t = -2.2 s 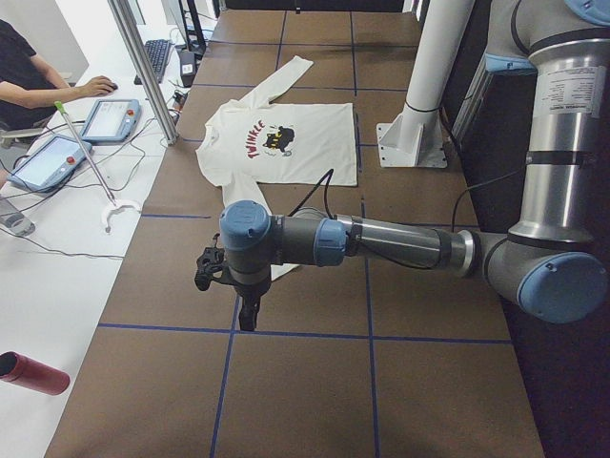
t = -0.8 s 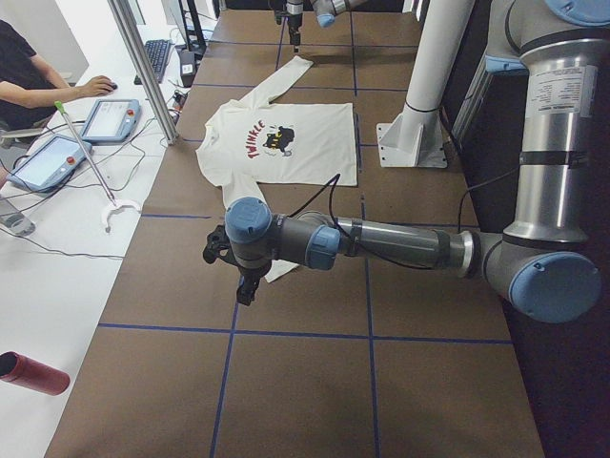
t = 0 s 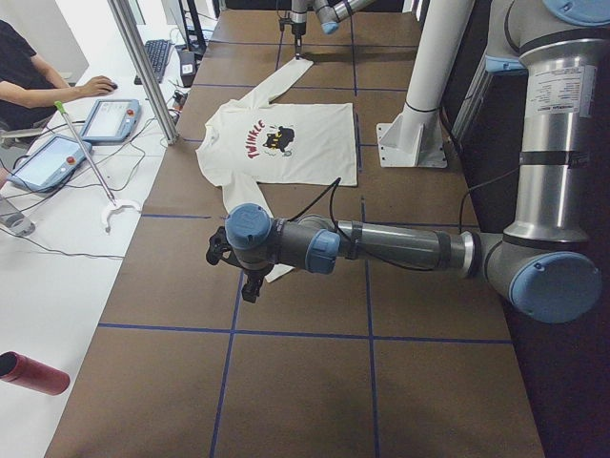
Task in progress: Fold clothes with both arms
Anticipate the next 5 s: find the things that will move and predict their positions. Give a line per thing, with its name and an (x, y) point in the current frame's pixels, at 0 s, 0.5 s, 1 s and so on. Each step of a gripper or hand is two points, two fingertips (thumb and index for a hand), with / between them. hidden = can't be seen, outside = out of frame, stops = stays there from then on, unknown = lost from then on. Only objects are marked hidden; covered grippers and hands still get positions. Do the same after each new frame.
robot's left gripper: (256, 294)/(268, 262) (257, 290)/(268, 258) (256, 287)/(268, 255) (252, 283)/(266, 252) (250, 280)/(265, 250) (259, 272)/(270, 243) (266, 283)/(272, 257) (271, 284)/(275, 264) (269, 280)/(271, 271) (267, 266)/(267, 266) (265, 286)/(269, 268)
robot's right gripper: (299, 61)/(298, 59) (292, 63)/(292, 62) (281, 88)/(281, 88) (273, 132)/(273, 132) (280, 169)/(281, 168) (276, 165)/(282, 161) (281, 115)/(289, 112) (285, 94)/(294, 92) stops

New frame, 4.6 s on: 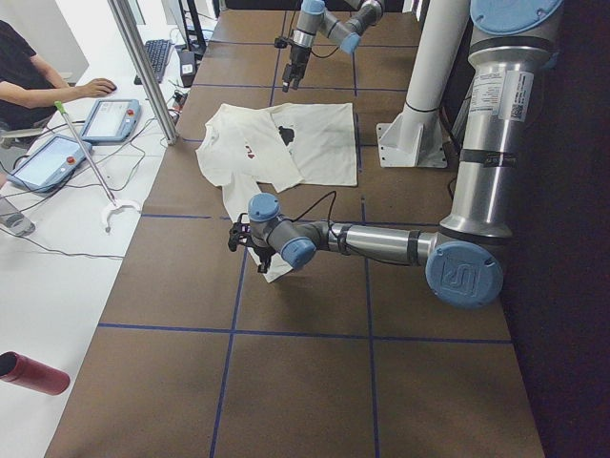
cream long-sleeve cat shirt: (272, 157) (272, 157) (272, 157) (272, 157) (272, 157) (272, 156) (273, 151) (274, 144) stops
robot's left gripper: (268, 268)/(268, 267) (265, 286)/(269, 269) (266, 286)/(270, 269) (269, 288)/(273, 272) (270, 280)/(272, 272) (272, 261)/(272, 261) (270, 188)/(270, 188) (281, 106)/(281, 105) (296, 88)/(296, 87) (288, 99)/(287, 86) (285, 133)/(285, 117)
robot's right gripper: (285, 94)/(294, 91) (287, 93)/(296, 90) (287, 93)/(296, 90) (287, 93)/(296, 90) (287, 93)/(296, 90) (287, 92)/(296, 89) (293, 71)/(302, 70) (292, 49)/(300, 48) (291, 37)/(298, 36) (294, 49)/(301, 47) (321, 89)/(328, 85)

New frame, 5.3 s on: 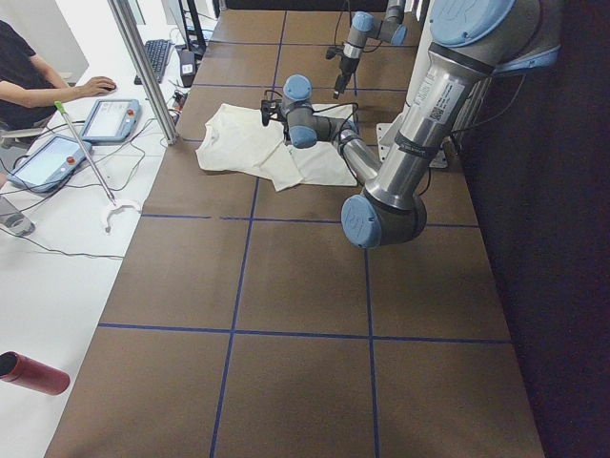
person's hand: (107, 85)/(116, 88) (107, 85)/(116, 88) (107, 85)/(116, 88) (107, 85)/(116, 88) (107, 85)/(117, 88) (108, 85)/(117, 88) (108, 85)/(117, 88) (108, 85)/(117, 88) (97, 83)/(106, 87) (82, 81)/(90, 85) (68, 78)/(75, 84)
robot's left gripper: (287, 142)/(286, 125) (286, 145)/(286, 128) (286, 146)/(285, 129) (286, 147)/(285, 130) (287, 148)/(285, 131) (288, 150)/(287, 133) (314, 169)/(310, 149) (349, 190)/(342, 173) (357, 191)/(351, 177) (356, 184)/(354, 181) (356, 174)/(356, 174)
robot's right gripper: (336, 100)/(342, 94) (348, 107)/(354, 101) (350, 109)/(355, 103) (350, 109)/(354, 105) (350, 109)/(353, 106) (351, 107)/(351, 107) (350, 104)/(351, 103) stops

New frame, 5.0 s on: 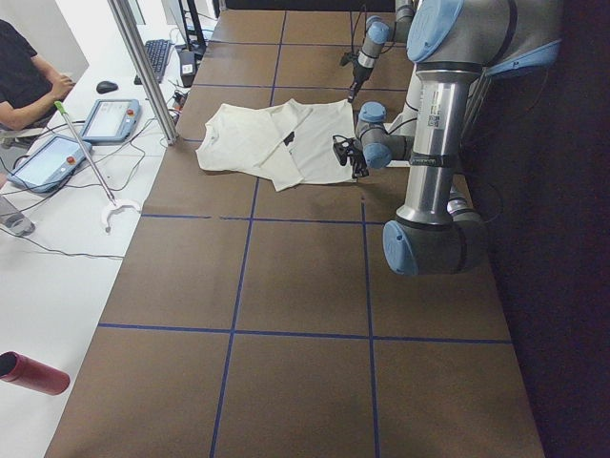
cream long-sleeve cat shirt: (277, 141) (280, 142) (282, 144) (280, 145) (272, 145) (265, 146) (261, 147) stops
robot's left gripper: (356, 174)/(356, 173) (374, 166)/(374, 166) (360, 159)/(360, 159) (299, 157)/(298, 157) (254, 172)/(254, 172) (241, 186)/(241, 186) (239, 192)/(239, 191) (239, 193)/(239, 193) (236, 192)/(235, 188) (229, 189)/(228, 183) (224, 184)/(223, 179)
robot's right gripper: (351, 101)/(351, 101) (363, 93)/(363, 93) (347, 88)/(347, 88) (305, 93)/(305, 92) (272, 96)/(273, 95) (257, 102)/(257, 102) (245, 101)/(245, 101) (242, 103)/(243, 103) (243, 107)/(245, 106) (243, 105)/(247, 102) (276, 101)/(282, 98)

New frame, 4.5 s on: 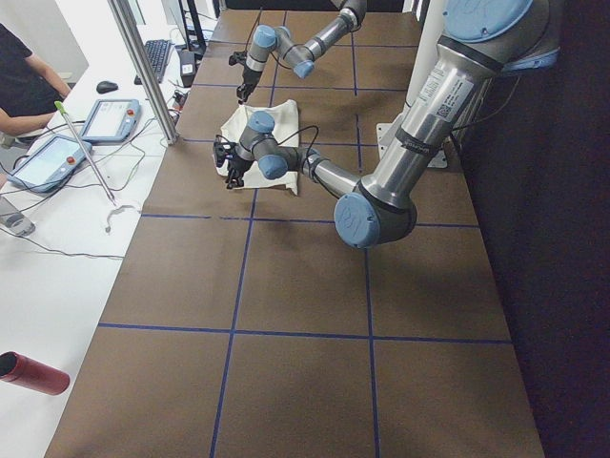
cream long-sleeve cat shirt: (259, 147) (259, 147) (259, 147) (259, 147) (259, 147) (284, 138) (313, 128) (334, 121) stops
robot's left gripper: (230, 189)/(229, 184) (224, 185)/(223, 179) (223, 183)/(222, 177) (220, 185)/(220, 179) (220, 185)/(219, 180) (220, 185)/(219, 179) (229, 168)/(228, 161) (278, 140)/(275, 126) (321, 148)/(314, 134) (326, 157)/(320, 146) (323, 161)/(317, 151)
robot's right gripper: (242, 105)/(246, 103) (272, 101)/(278, 98) (290, 102)/(297, 99) (290, 108)/(297, 104) (295, 108)/(296, 107) (305, 100)/(305, 100) (360, 86)/(361, 86) (385, 92)/(388, 88) (341, 80)/(349, 76) (322, 75)/(332, 72) (321, 77)/(330, 74)

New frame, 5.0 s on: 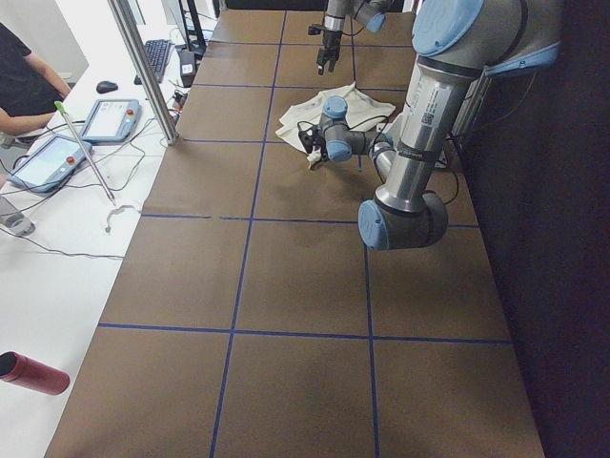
cream long-sleeve cat shirt: (334, 121) (333, 121) (327, 123) (309, 128) (286, 135) (268, 140) stops
robot's left gripper: (322, 161)/(317, 151) (319, 161)/(317, 157) (308, 160)/(307, 158) (259, 147)/(258, 146) (216, 145)/(216, 144) (225, 141)/(222, 128) (242, 143)/(240, 128) stops
robot's right gripper: (321, 77)/(330, 74) (319, 79)/(329, 76) (319, 80)/(328, 77) (317, 83)/(327, 80) (315, 85)/(325, 82) (309, 97)/(319, 93) (312, 117)/(316, 108) (314, 130)/(313, 117) (315, 131)/(312, 116) (315, 113)/(311, 99) (318, 110)/(314, 96)

